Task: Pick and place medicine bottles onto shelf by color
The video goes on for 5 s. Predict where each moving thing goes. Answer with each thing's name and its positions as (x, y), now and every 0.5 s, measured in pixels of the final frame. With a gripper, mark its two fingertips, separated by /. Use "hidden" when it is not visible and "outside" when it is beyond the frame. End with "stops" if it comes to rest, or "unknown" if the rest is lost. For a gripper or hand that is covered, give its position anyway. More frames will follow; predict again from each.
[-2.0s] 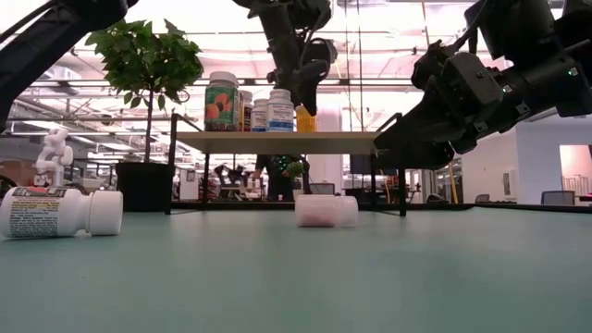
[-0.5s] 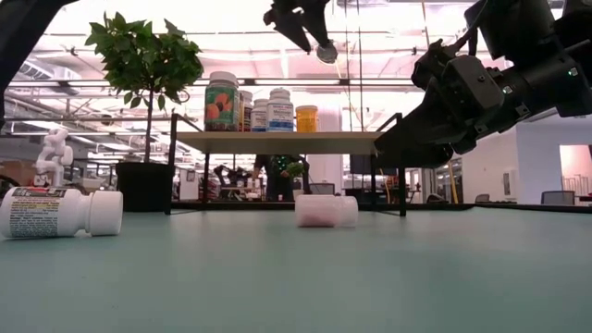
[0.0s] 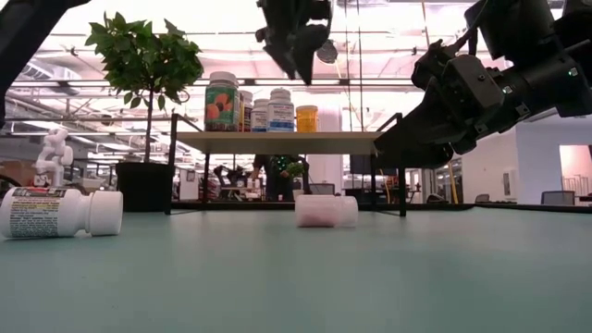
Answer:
white bottle with blue label: (280, 111) (280, 111) (281, 111) (282, 111) (276, 112) (266, 111) stops
translucent pink pill bottle: (326, 211) (326, 211) (326, 211) (326, 211) (326, 211) (326, 211) (326, 211) (326, 211) (326, 211) (326, 211) (306, 210)
robot's left gripper: (295, 77)/(311, 83) (288, 78)/(304, 84) (277, 68)/(294, 73) (273, 78)/(289, 83) (264, 88)/(279, 95) (255, 86)/(270, 93) (250, 81)/(264, 89) (244, 49)/(261, 53) (263, 59)/(278, 60) (264, 143)/(280, 137) (250, 167)/(266, 162)
robot's right gripper: (376, 147)/(376, 166) (376, 147)/(376, 166) (377, 153)/(378, 171) (377, 150)/(379, 171) (377, 150)/(379, 171) (377, 150)/(379, 171) (377, 150)/(379, 171) (379, 150)/(379, 171) (391, 126)/(372, 154) (357, 155)/(343, 165) (332, 213)/(329, 209)

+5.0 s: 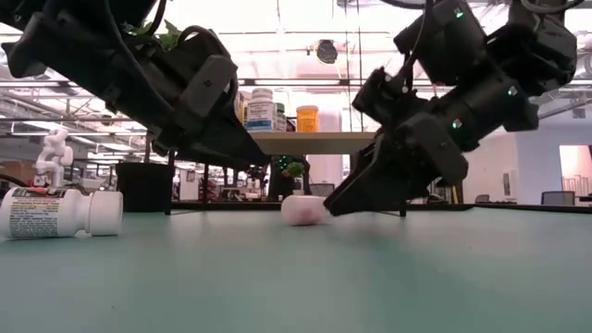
translucent pink pill bottle: (306, 210) (313, 210) (308, 210) (311, 208) (318, 205) (340, 174) (383, 93) (388, 50) (390, 31) (383, 38) (353, 71)
robot's left gripper: (250, 167)/(266, 162) (304, 163)/(322, 154) (293, 211)/(313, 214) (295, 220)/(309, 223) (303, 216)/(317, 218) (326, 187)/(340, 183) (370, 116)/(380, 97) (379, 57)/(386, 31) (379, 55)/(386, 28) (379, 62)/(386, 30) (341, 141)/(361, 103)
robot's right gripper: (332, 213)/(329, 209) (363, 176)/(357, 178) (400, 155)/(389, 170) (397, 133)/(386, 156) (397, 134)/(386, 156) (402, 93)/(383, 125) (422, 15)/(389, 59) (424, 6)/(392, 48) outside/(390, 34) (401, 17)/(389, 35) (359, 53)/(353, 64)

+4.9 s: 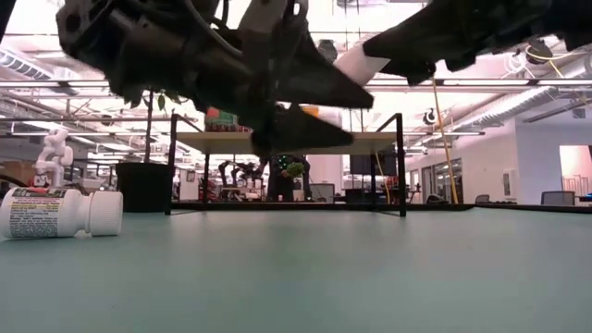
translucent pink pill bottle: (356, 68) (342, 84) (329, 95) (310, 104) (309, 111) (308, 117) (308, 119) (309, 120) (311, 122) stops
robot's left gripper: (358, 133)/(377, 96) (325, 113)/(347, 80) (301, 143)/(322, 122) (300, 143)/(320, 123) (300, 143)/(320, 123) (301, 143)/(320, 123) (299, 146)/(318, 127) (298, 148)/(317, 128) (297, 149)/(316, 131) (296, 148)/(316, 130) (297, 145)/(317, 123)
robot's right gripper: (365, 50)/(358, 62) (350, 71)/(350, 80) (327, 76)/(331, 78) (311, 99)/(316, 102) (312, 107)/(317, 110) (307, 111)/(312, 114) (308, 112)/(313, 114) (311, 112)/(315, 115) (310, 112)/(316, 115) (315, 101)/(319, 104) (325, 114)/(329, 117)

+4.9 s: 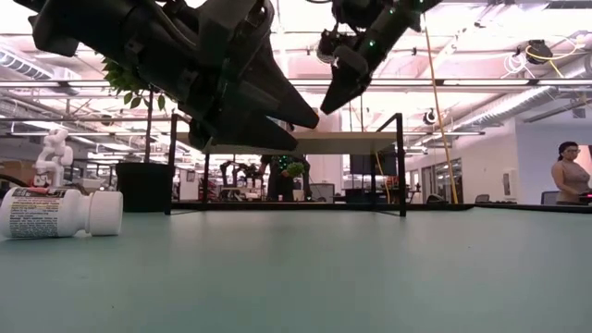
translucent pink pill bottle: (313, 124) (313, 124) (313, 124) (333, 127) (353, 131) (348, 124) (340, 118) (350, 86) (365, 33) hidden hidden
robot's left gripper: (297, 145)/(316, 124) (298, 146)/(318, 126) (299, 148)/(317, 128) (295, 133)/(314, 121) (316, 85)/(328, 89) (327, 99)/(333, 110) (329, 113)/(336, 121) (332, 115)/(339, 114) (355, 47)/(363, 30) outside outside
robot's right gripper: (324, 108)/(328, 111) (320, 128)/(323, 127) (323, 129)/(325, 129) (353, 102)/(351, 107) (371, 124)/(369, 135) (361, 125)/(357, 144) (355, 110)/(351, 131) (355, 105)/(342, 124) outside/(354, 23) outside outside

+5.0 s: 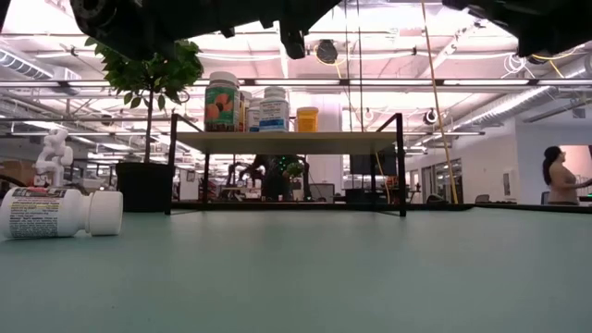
translucent pink pill bottle: hidden hidden hidden (302, 49) (305, 87) (307, 117) stops
robot's left gripper: outside outside (369, 30)/outside (284, 196)/(299, 196) (263, 204)/(283, 208) (263, 205)/(282, 208) (262, 205)/(282, 209) (263, 205)/(284, 208) (263, 205)/(284, 208) (164, 165)/(173, 148) (73, 169)/(59, 154)
robot's right gripper: outside outside outside (301, 27)/(300, 30) (302, 78)/(304, 83) (304, 105)/(307, 108) (303, 98)/(308, 104) (289, 88)/(292, 87) (279, 97)/(281, 95) (319, 55)/(316, 61) (361, 50)/(351, 64)

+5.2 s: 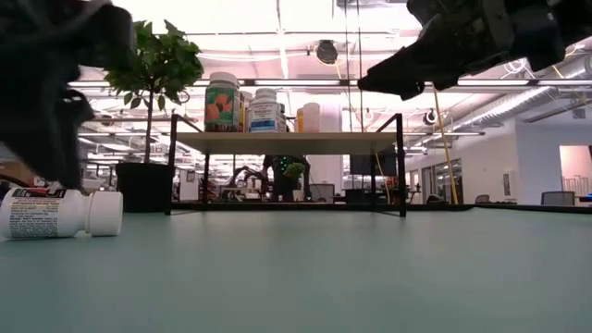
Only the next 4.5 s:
white bottle with red and black label: (60, 213) (61, 213) (140, 183) (229, 108) (260, 89) (261, 85) (262, 87) (270, 97) (289, 102) (311, 103)
robot's left gripper: (74, 188)/(55, 181) (69, 224)/(56, 229) (131, 203)/(133, 208) (247, 102)/(258, 105) (260, 101)/(271, 108) (263, 97)/(275, 104) (263, 95)/(276, 100) (279, 111)/(291, 113) (275, 123)/(292, 125) (265, 145)/(279, 143)
robot's right gripper: (368, 72)/(360, 82) (368, 68)/(360, 79) (346, 54)/(341, 75) (288, 27)/(288, 69) (279, 65)/(298, 91) (271, 56)/(287, 84) (264, 60)/(279, 86) (265, 68)/(273, 82) (264, 75)/(271, 86) (318, 53)/(320, 61)

